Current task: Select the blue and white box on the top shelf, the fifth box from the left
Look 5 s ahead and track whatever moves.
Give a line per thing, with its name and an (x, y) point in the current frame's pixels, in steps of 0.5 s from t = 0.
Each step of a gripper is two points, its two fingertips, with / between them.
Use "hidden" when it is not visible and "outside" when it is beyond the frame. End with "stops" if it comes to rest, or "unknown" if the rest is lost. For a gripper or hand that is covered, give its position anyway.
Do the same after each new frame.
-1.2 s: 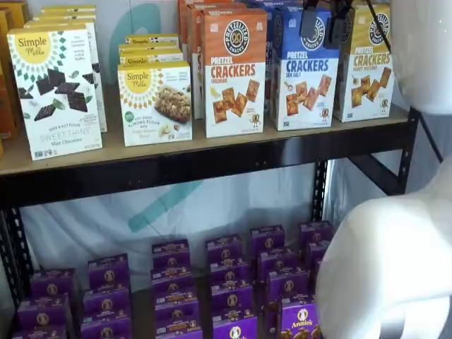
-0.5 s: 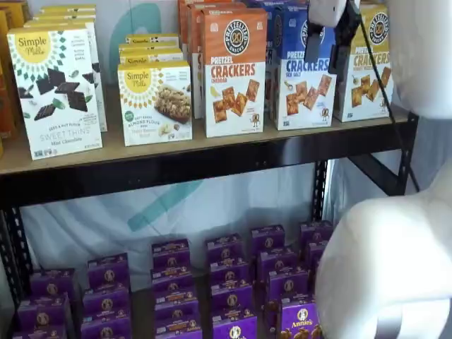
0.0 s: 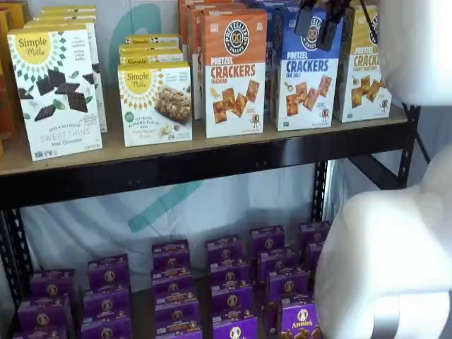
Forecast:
robot gripper: (301, 34)/(323, 49) (292, 18)/(311, 36) (287, 8)/(303, 26) (288, 4)/(301, 21) (292, 3)/(304, 19) (295, 8)/(305, 23) (294, 12)/(305, 27) (294, 15)/(304, 31) (296, 21)/(306, 36) (299, 27)/(309, 43) (300, 31)/(310, 46)

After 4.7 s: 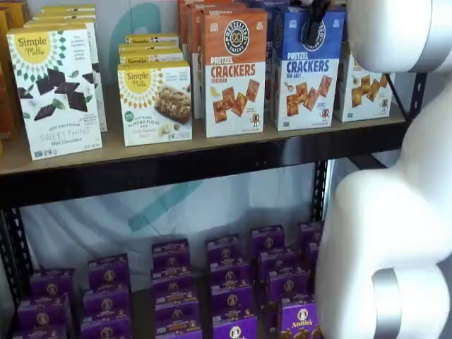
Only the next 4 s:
blue and white pretzel crackers box: (306, 69) (306, 69) (306, 69) (307, 69) (307, 69) (308, 70) (312, 66) (321, 65) (335, 78)
robot gripper: (299, 29)/(309, 45) (301, 32)/(310, 47) (303, 35)/(310, 46) (304, 37)/(309, 46) (304, 37)/(309, 46) (305, 38)/(310, 46) (309, 32)/(314, 40) (318, 30)/(323, 38) (335, 41)/(341, 50)

